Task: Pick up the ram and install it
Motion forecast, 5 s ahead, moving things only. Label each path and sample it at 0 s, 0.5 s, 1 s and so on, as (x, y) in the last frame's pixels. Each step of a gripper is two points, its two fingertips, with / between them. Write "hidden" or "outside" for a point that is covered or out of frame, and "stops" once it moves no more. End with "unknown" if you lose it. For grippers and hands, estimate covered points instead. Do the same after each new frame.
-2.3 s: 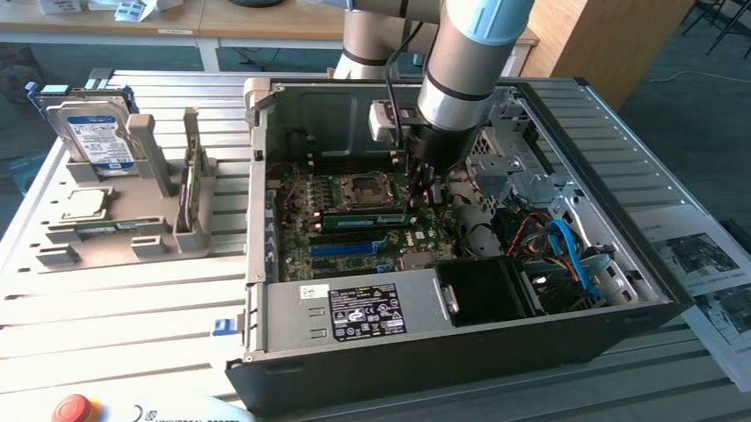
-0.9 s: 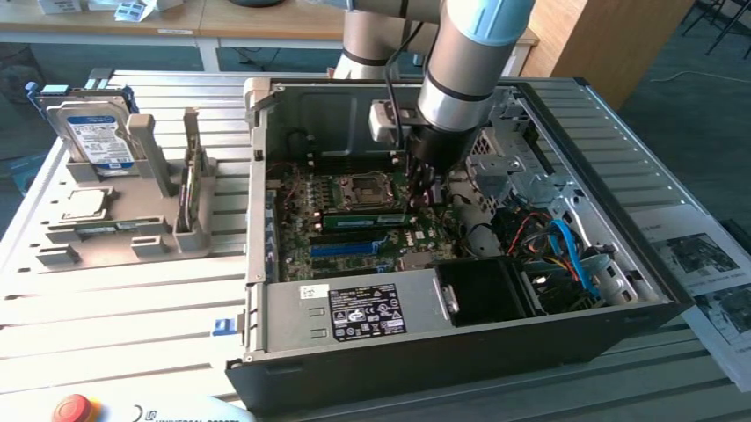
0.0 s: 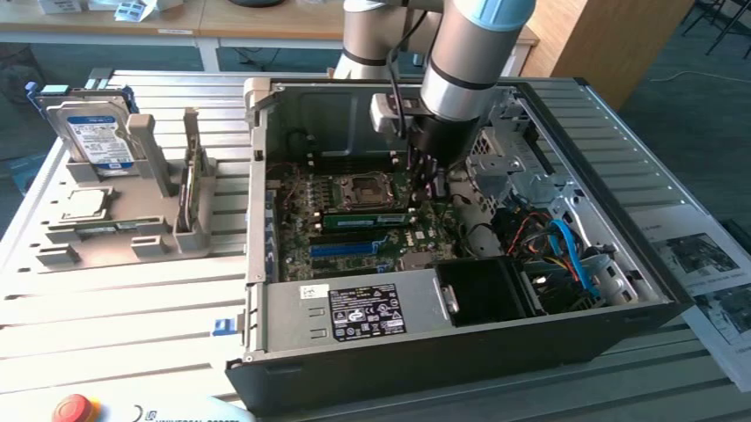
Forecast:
gripper: (411, 206)/(411, 206) (412, 204)/(412, 205) (411, 205)/(411, 205) (404, 205)/(404, 205) (395, 206)/(395, 206) (387, 206)/(387, 207) (378, 207)/(378, 207) (370, 207)/(370, 208) (362, 208)/(362, 208) (355, 208)/(355, 209) (351, 208)/(351, 209)

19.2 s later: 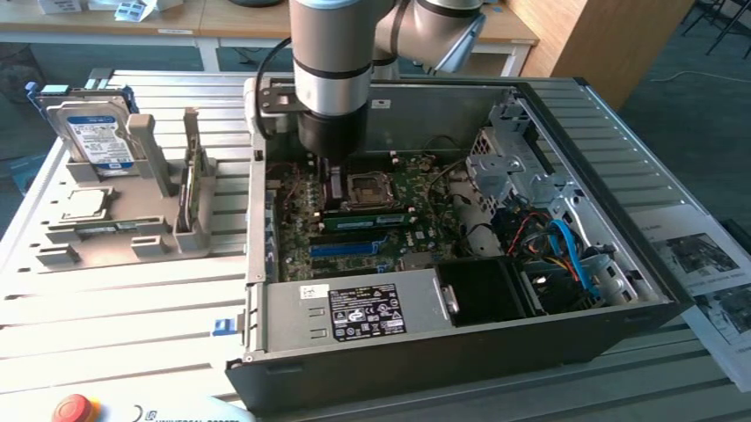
gripper: (331, 207)/(331, 208) (331, 203)/(331, 203) (331, 198)/(331, 198) (332, 193)/(332, 193) (332, 190)/(332, 191) (332, 190)/(332, 191) (332, 190)/(332, 191) (334, 190)/(334, 190) (343, 190)/(343, 190) (353, 189)/(353, 189) (366, 189)/(366, 189)

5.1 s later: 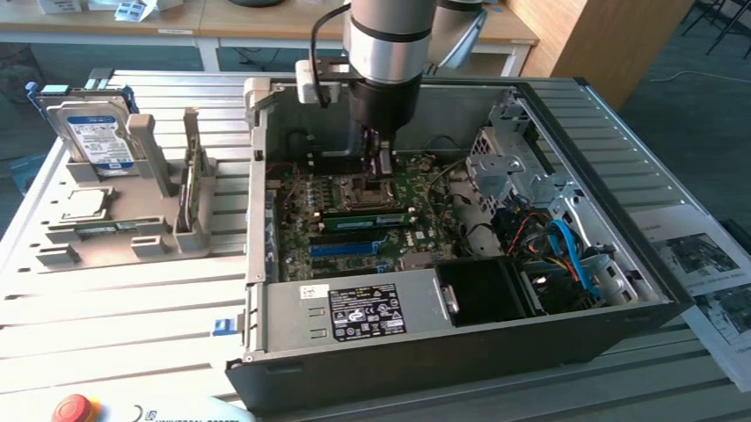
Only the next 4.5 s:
gripper: (369, 189)/(369, 189) (381, 188)/(381, 189) (386, 188)/(386, 188) (386, 187)/(386, 187) (387, 180)/(387, 181) (389, 173)/(389, 173) (390, 167)/(390, 167) stops

